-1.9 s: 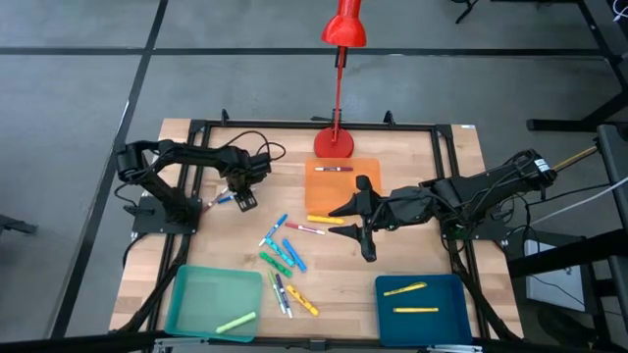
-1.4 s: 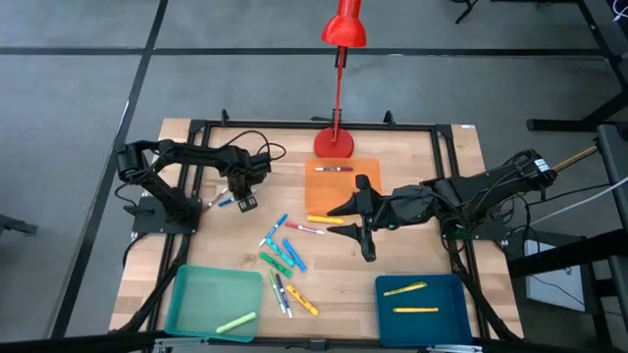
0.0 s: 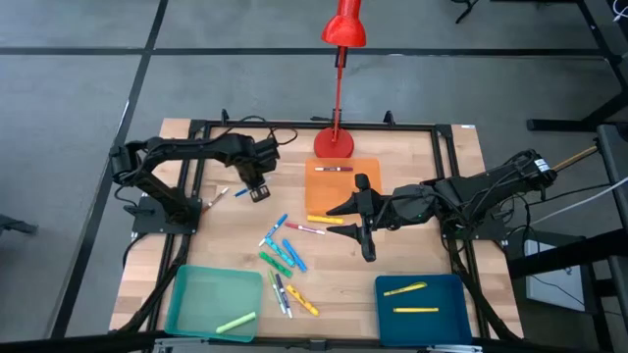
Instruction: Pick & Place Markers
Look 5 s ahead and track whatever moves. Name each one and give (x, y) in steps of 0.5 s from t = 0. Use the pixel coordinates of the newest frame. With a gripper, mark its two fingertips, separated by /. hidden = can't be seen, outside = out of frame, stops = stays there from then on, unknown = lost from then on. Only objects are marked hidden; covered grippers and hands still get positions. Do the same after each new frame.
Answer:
dark blue and white marker: (252, 187) (276, 177) (298, 176) (311, 176) (324, 176) (333, 181) (339, 187) (338, 185) (337, 183) (336, 178) (335, 176)
robot's left gripper: (259, 185)/(259, 186) (285, 173)/(286, 174) (306, 174)/(307, 176) (322, 168)/(323, 169) (333, 170)/(334, 171) (336, 172)/(337, 176) (334, 171)/(336, 178) (305, 176)/(306, 181) (287, 196)/(287, 196) (264, 196)/(265, 196) (236, 192)/(236, 192)
robot's right gripper: (327, 227)/(327, 213) (328, 226)/(328, 212) (349, 207)/(350, 198) (362, 200)/(362, 199) (362, 202)/(362, 202) (362, 203)/(362, 202) (362, 203)/(362, 202) (362, 204)/(362, 202) (363, 212)/(363, 210) stops

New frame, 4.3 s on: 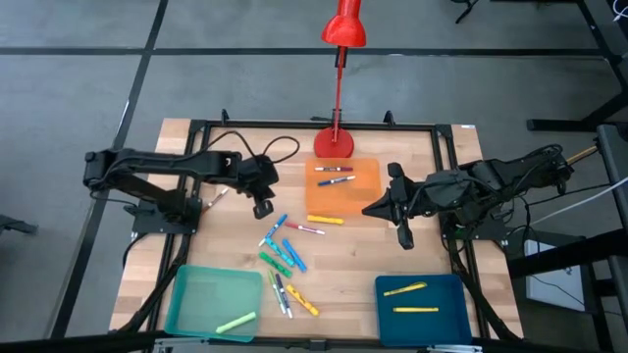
robot's left gripper: (274, 195)/(274, 195) (245, 195)/(245, 195) (219, 193)/(219, 193) (217, 189)/(220, 190) (215, 183)/(226, 188) (216, 188)/(227, 192) (215, 192)/(225, 195) (216, 197)/(225, 200) (217, 198)/(225, 201) (221, 200)/(222, 201) (222, 201)/(224, 201)

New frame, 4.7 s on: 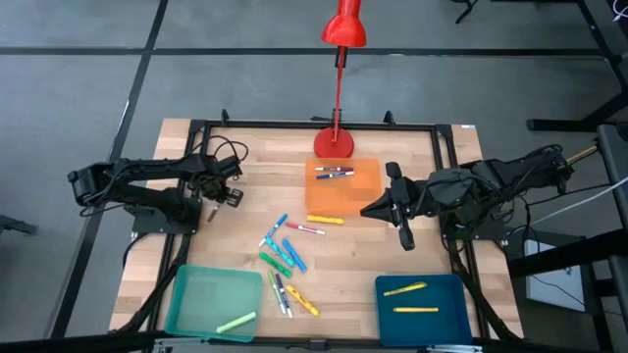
brown and white marker: (217, 206) (230, 200) (249, 190) (286, 172) (306, 175) (326, 178) (335, 174) (332, 174) (333, 181) (339, 192) (339, 191)
robot's left gripper: (221, 201)/(222, 201) (229, 198)/(230, 198) (255, 183)/(256, 183) (290, 161)/(291, 161) (309, 169)/(310, 170) (332, 174)/(333, 175) (341, 169)/(341, 170) (337, 168)/(337, 170) (338, 179)/(338, 180) (338, 178)/(338, 183) (335, 186)/(335, 193)

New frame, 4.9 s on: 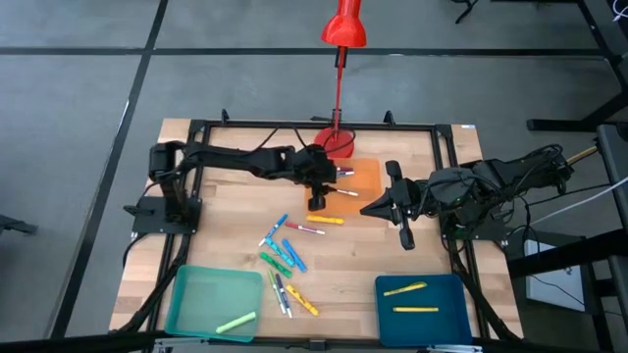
robot's left gripper: (336, 183)/(337, 190) (321, 202)/(321, 210) (293, 221)/(292, 229) (287, 216)/(291, 225) (282, 215)/(287, 222) (280, 219)/(286, 227) (277, 219)/(283, 228) stops
robot's right gripper: (361, 212)/(361, 211) (361, 212)/(361, 211) (361, 212)/(361, 211) (361, 212)/(361, 211) (361, 212)/(361, 211) (362, 213)/(362, 212) (375, 206)/(375, 205) (394, 199)/(394, 198) stops

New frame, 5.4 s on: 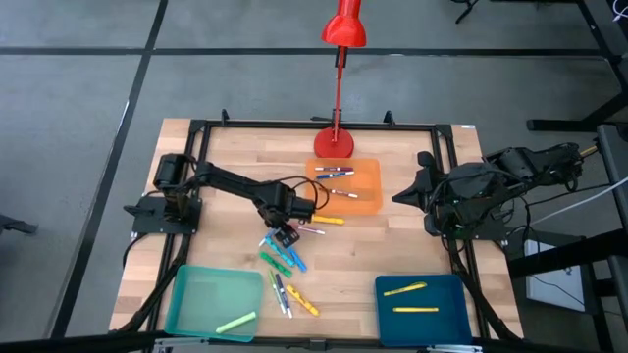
light blue and white marker: (274, 229) (274, 229) (274, 229) (274, 229) (274, 229) (271, 227) (270, 227) (270, 227) (273, 223) (289, 204) (311, 180)
robot's left gripper: (272, 222)/(281, 234) (271, 214)/(279, 227) (267, 213)/(277, 223) (269, 220)/(279, 230) (268, 220)/(278, 231) (269, 224)/(275, 230) (269, 228)/(271, 229) (269, 228)/(270, 229) (272, 224)/(273, 225) (294, 202)/(295, 203) (312, 177)/(313, 179)

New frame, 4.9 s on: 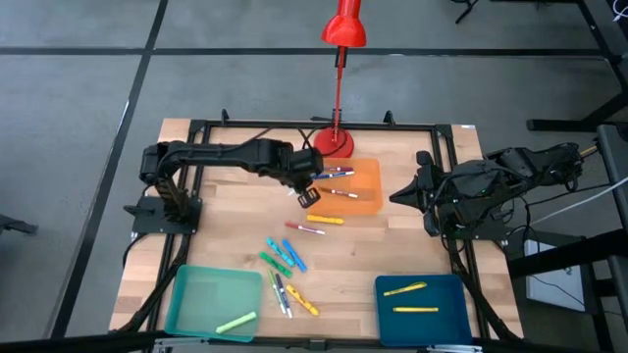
light blue and white marker: (305, 182) (334, 171) (341, 178) (338, 179) (338, 180) (340, 186) (341, 187) (341, 177) stops
robot's left gripper: (308, 180)/(309, 181) (335, 169)/(335, 170) (343, 178)/(343, 179) (341, 181)/(341, 182) (340, 179)/(340, 181) (339, 178)/(340, 183) (339, 182)/(339, 189) (330, 207)/(328, 214) (307, 237)/(303, 244) (307, 236)/(301, 247) (310, 226)/(305, 239)

